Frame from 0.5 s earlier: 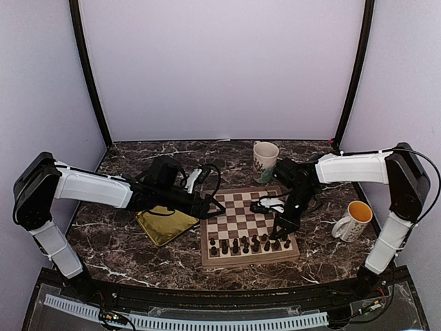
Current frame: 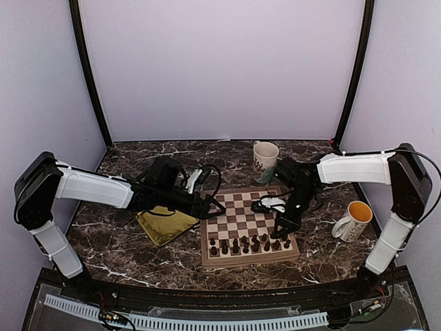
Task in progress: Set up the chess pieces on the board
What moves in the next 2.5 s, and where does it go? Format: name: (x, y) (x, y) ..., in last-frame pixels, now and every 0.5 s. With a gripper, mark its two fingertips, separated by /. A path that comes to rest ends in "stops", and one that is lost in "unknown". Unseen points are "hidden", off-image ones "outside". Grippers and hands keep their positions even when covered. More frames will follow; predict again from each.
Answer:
robot's left gripper: (210, 208)/(225, 211) (210, 207)/(225, 211) (205, 202)/(222, 209) (163, 145)/(190, 156) (127, 118)/(158, 124) (133, 134)/(163, 143)
robot's right gripper: (275, 237)/(276, 235) (276, 239)/(277, 235) (277, 224)/(278, 219) (307, 174)/(311, 168) (336, 127)/(362, 122) (341, 122)/(367, 122)

